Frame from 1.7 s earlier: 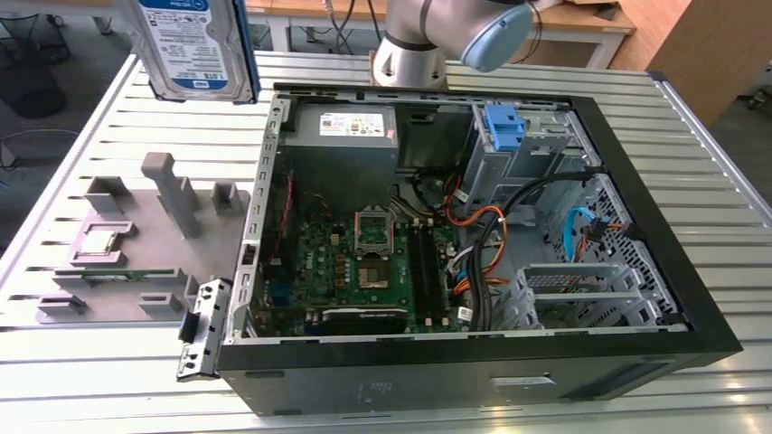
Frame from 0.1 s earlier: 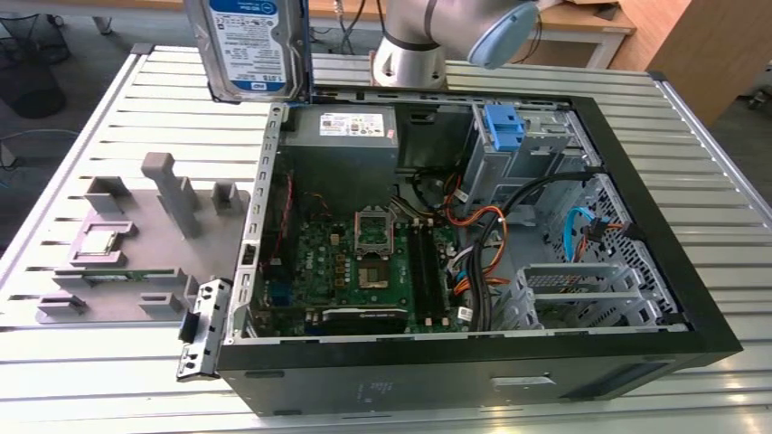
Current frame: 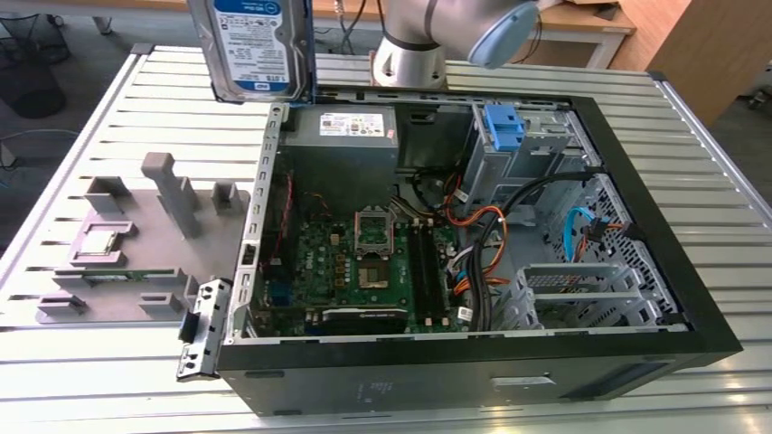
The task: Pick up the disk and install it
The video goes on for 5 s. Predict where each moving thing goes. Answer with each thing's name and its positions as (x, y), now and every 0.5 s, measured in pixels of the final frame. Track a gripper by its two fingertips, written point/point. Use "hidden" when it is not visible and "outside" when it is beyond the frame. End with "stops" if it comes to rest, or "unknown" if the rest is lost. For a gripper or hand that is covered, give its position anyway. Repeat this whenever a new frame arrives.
hard disk in blue caddy: (255, 36) (270, 37) (285, 38) (302, 39) (317, 39) (330, 40) (341, 41) (343, 41) (348, 41) (355, 41) (371, 42)
gripper: outside/(246, 0) outside/(264, 1) outside/(280, 1) outside/(298, 2) outside/(315, 3) outside/(331, 3) outside/(341, 4) outside/(342, 4) outside/(345, 4) outside/(356, 4) outside/(373, 5)

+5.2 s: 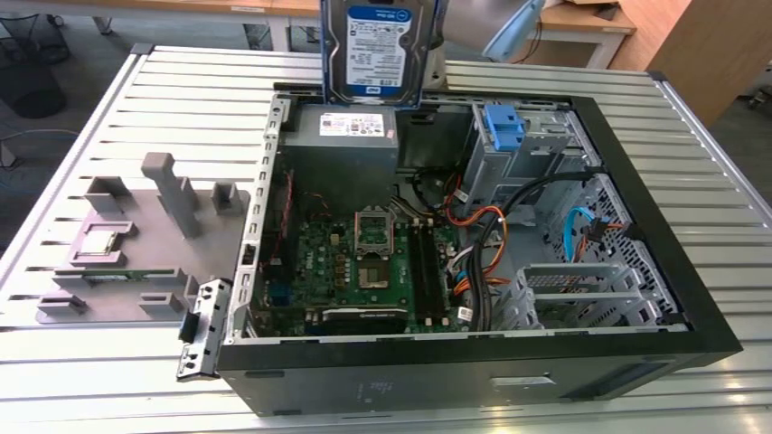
hard disk in blue caddy: (378, 42) (394, 44) (408, 45) (413, 45) (419, 45) (421, 46) (421, 47) (421, 49) stops
gripper: outside/(381, 5) outside/(400, 6) outside/(417, 7) outside/(426, 7) outside/(426, 7) outside/(426, 8) outside/(426, 10) outside/(427, 12) stops

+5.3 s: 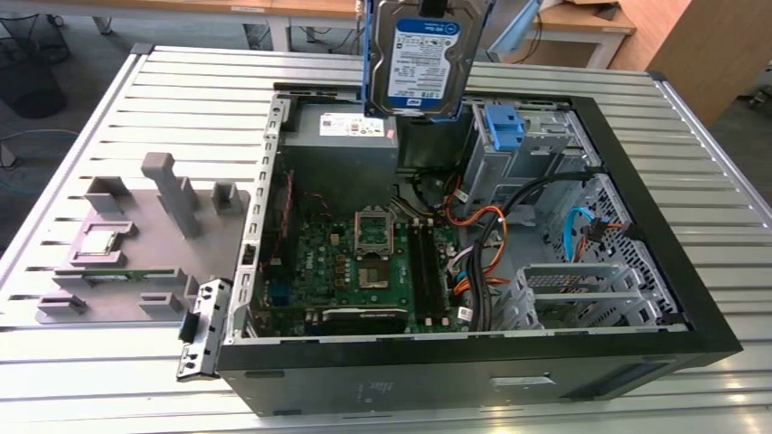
hard disk in blue caddy: (423, 54) (424, 56) (426, 58) (428, 60) (429, 63) (432, 66) (434, 69) (437, 71) (438, 75) (440, 78) (442, 82)
gripper: (426, 2)/(429, 17) (428, 4)/(430, 19) (429, 5)/(432, 21) (431, 7)/(434, 23) (433, 10)/(435, 25) (436, 14)/(439, 31) (438, 17)/(441, 34) (440, 20)/(443, 37) (442, 23)/(445, 40) (444, 27)/(447, 44) (446, 31)/(450, 49)

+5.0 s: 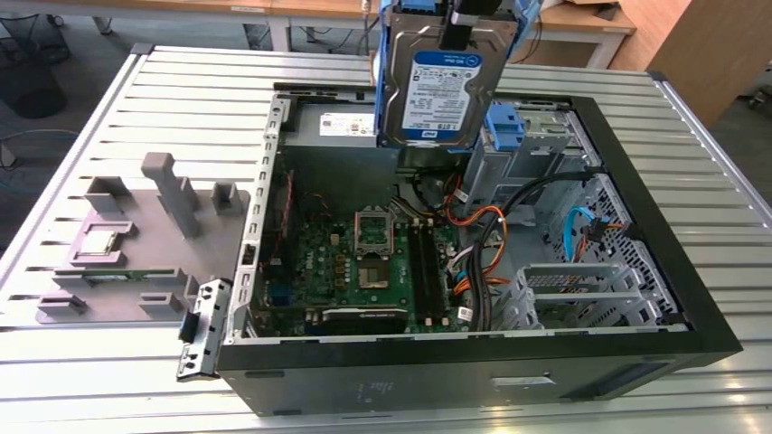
hard disk in blue caddy: (442, 82) (444, 86) (446, 91) (449, 95) (451, 99) (453, 103) (455, 108) (457, 113) (459, 118) (462, 122) (464, 126)
gripper: (446, 31)/(450, 49) (448, 36)/(452, 54) (450, 40)/(454, 58) (452, 44)/(456, 63) (453, 48)/(458, 68) (455, 53)/(460, 73) (458, 58)/(462, 78) (460, 62)/(465, 83) (462, 67)/(467, 88) (464, 71)/(469, 92) (467, 74)/(472, 96)

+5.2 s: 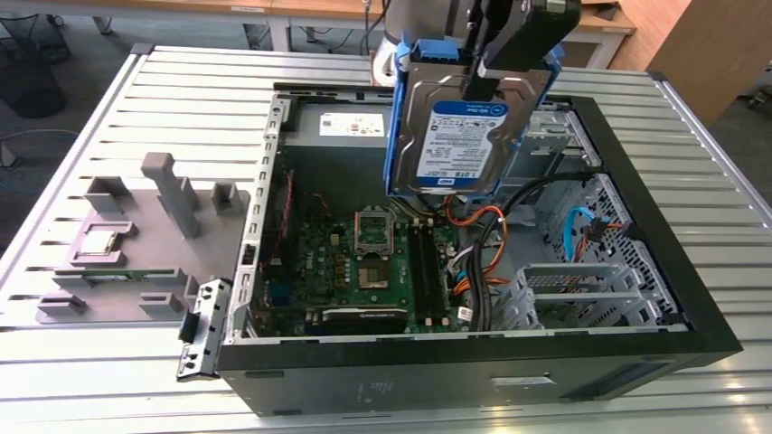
hard disk in blue caddy: (464, 128) (470, 130) (475, 132) (480, 135) (487, 139) (494, 143) (501, 147) (507, 152) (512, 157) (517, 162) (524, 167)
gripper: (468, 76)/(474, 98) (473, 79)/(478, 101) (479, 81)/(485, 104) (488, 84)/(495, 106) (496, 87)/(503, 109) (502, 90)/(509, 114) (508, 94)/(515, 118) (514, 98)/(521, 122) (520, 103)/(528, 127) (526, 108)/(534, 133) (532, 113)/(541, 139)

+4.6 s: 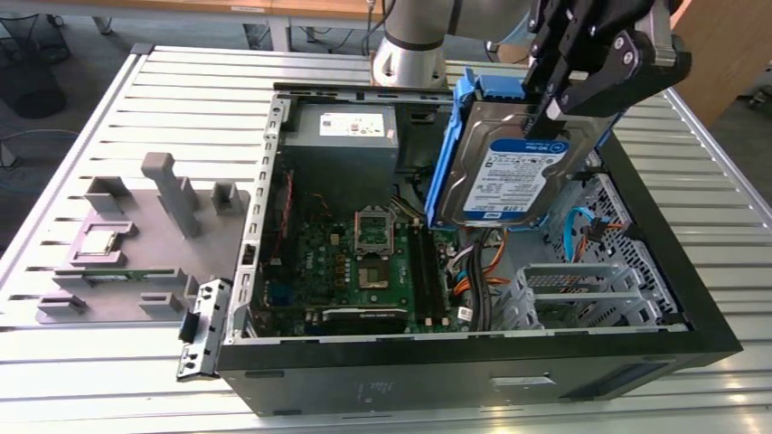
hard disk in blue caddy: (519, 163) (525, 168) (531, 173) (537, 178) (543, 183) (549, 188) (554, 192) (558, 197) (566, 201) (572, 204) (579, 206)
gripper: (527, 109)/(536, 134) (534, 114)/(543, 140) (540, 119)/(550, 146) (547, 125)/(557, 152) (554, 130)/(564, 157) (560, 135)/(571, 162) (566, 139)/(578, 167) (573, 143)/(585, 171) (580, 147)/(592, 176) (588, 150)/(600, 180) (595, 152)/(608, 182)

